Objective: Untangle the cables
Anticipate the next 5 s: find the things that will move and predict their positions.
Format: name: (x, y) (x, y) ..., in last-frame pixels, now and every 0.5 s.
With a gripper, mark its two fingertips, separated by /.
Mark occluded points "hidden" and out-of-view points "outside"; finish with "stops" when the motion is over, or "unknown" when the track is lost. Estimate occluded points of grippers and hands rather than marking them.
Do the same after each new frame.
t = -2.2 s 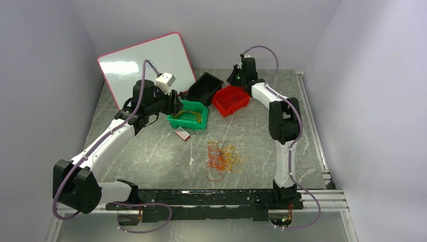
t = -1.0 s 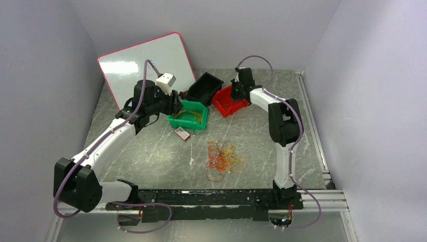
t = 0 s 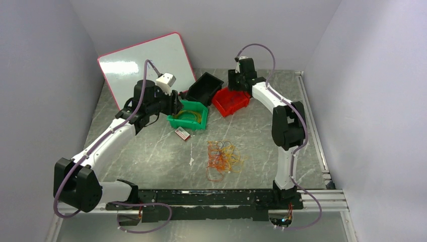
robot's right gripper: (229, 87)/(238, 87) (227, 80)/(235, 80) (223, 76)/(230, 77) (223, 79)/(230, 82) (225, 81)/(226, 81) (228, 84)/(228, 84) (230, 92)/(230, 92) (230, 99)/(230, 99) (229, 100)/(231, 99) (226, 95)/(233, 94) (227, 90)/(235, 89)

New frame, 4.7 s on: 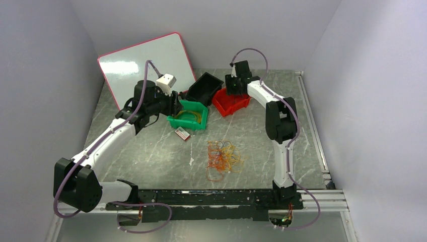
purple cable: (222, 152) (222, 152) (222, 152) (222, 152) (222, 152) (222, 152) (221, 150) (219, 143) (216, 135) (215, 127) (214, 118)
yellow cable: (228, 157) (228, 157) (228, 157) (228, 157) (228, 157) (228, 157) (228, 156) (227, 152) (224, 145) stops
orange cable: (216, 161) (216, 161) (216, 161) (216, 161) (216, 161) (216, 161) (216, 161) (214, 157) (210, 149) (207, 151) (206, 151)
robot's left gripper: (176, 103)/(183, 107) (176, 104)/(183, 107) (170, 99)/(179, 102) (163, 104)/(175, 106) (163, 114)/(178, 114) (169, 118)/(182, 119) (171, 119)/(183, 119) (177, 117)/(189, 120) (201, 118)/(211, 125) (207, 111)/(214, 120) (213, 114)/(219, 122)
robot's right gripper: (226, 94)/(234, 93) (228, 87)/(236, 86) (233, 86)/(244, 85) (234, 113)/(245, 113) (220, 138)/(226, 136) (220, 142)/(224, 141) (220, 143)/(221, 142) (218, 128)/(218, 128) (217, 122)/(217, 122) (219, 115)/(219, 115) (214, 107)/(214, 107)

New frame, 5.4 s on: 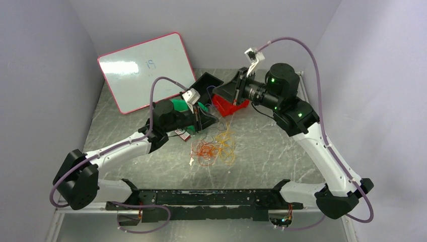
purple cable: (213, 110) (213, 110) (214, 102) (214, 101) (214, 101) (216, 97) (210, 91) (205, 79) (206, 79) (203, 76) (193, 67)
robot's left gripper: (219, 120)/(219, 120) (211, 115)/(212, 116) (207, 113)/(216, 123) (206, 120)/(213, 123) (213, 123)/(214, 123) (211, 97)/(212, 98) (204, 79)/(204, 79) (202, 63)/(202, 63) (204, 63)/(204, 64) (206, 64)/(206, 65) (187, 40)/(188, 40)
robot's right gripper: (214, 89)/(214, 89) (217, 90)/(217, 90) (221, 82)/(221, 82) (220, 81)/(220, 81) (220, 82)/(220, 82) (230, 90)/(230, 90) (225, 102)/(229, 100) (216, 125)/(223, 119) (203, 125)/(208, 117) (196, 125)/(199, 121) (207, 140)/(209, 138)

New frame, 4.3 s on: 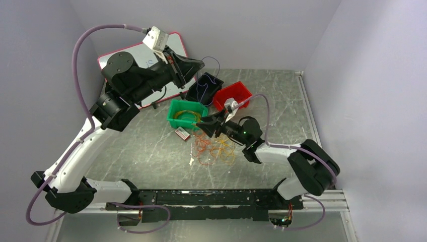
purple cable: (207, 79) (196, 70) (195, 68) (207, 81) (209, 89) (210, 94) (210, 95) (214, 93) (226, 83) (236, 72) (236, 68)
robot's left gripper: (204, 63)/(205, 63) (195, 48)/(196, 49) (193, 46)/(193, 46) (202, 67)/(203, 67) (207, 77)/(208, 77) (208, 79)/(208, 79) (209, 79)/(209, 80) (208, 80)/(209, 81) (187, 79)/(200, 87) (176, 89)/(193, 95) (167, 92)/(184, 96)
robot's right gripper: (197, 123)/(200, 118) (201, 132)/(204, 130) (213, 136)/(217, 132) (220, 119)/(226, 109) (208, 113)/(215, 100) (203, 110)/(209, 98) (200, 107)/(203, 100) (202, 103)/(202, 103) (215, 91)/(215, 91) (233, 76)/(233, 76) (227, 74)/(227, 74)

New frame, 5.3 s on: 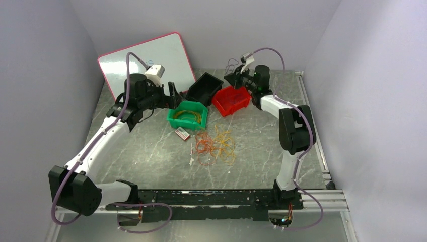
purple cable: (232, 68) (231, 80) (231, 90) (230, 99) (230, 100) (230, 100) (230, 100) (230, 101) (230, 102) (230, 102) hidden
robot's right gripper: (225, 76)/(225, 76) (227, 87)/(227, 87) (231, 96)/(233, 95) (230, 92)/(238, 90) (233, 84)/(242, 81) (219, 98)/(226, 95) (222, 98)/(228, 95) (226, 100)/(226, 99) (233, 93)/(233, 93) (231, 93)/(233, 92) (229, 82)/(236, 78)

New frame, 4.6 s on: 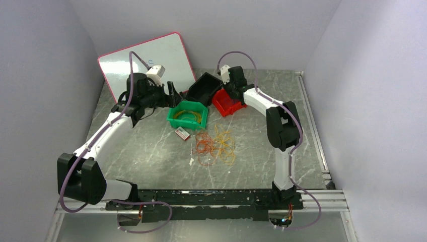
yellow cable: (225, 146) (225, 146) (225, 146) (225, 146) (225, 147) (224, 146) (223, 135) (221, 116) (223, 115) (220, 120) (217, 121)
robot's left gripper: (169, 96)/(182, 98) (169, 96)/(183, 99) (168, 100)/(183, 103) (179, 125)/(193, 127) (180, 124)/(194, 126) (181, 123)/(194, 126) (192, 115)/(204, 123) (198, 109)/(210, 119) (204, 95)/(214, 107) (215, 95)/(222, 106) (222, 100)/(222, 100)
robot's right gripper: (230, 93)/(233, 91) (229, 82)/(235, 79) (224, 109)/(231, 107) (211, 124)/(220, 121) (212, 131)/(218, 130) (216, 129)/(216, 129) (215, 107)/(215, 107) (222, 96)/(222, 96) (225, 89)/(225, 89) (220, 91)/(220, 91) (218, 92)/(218, 92)

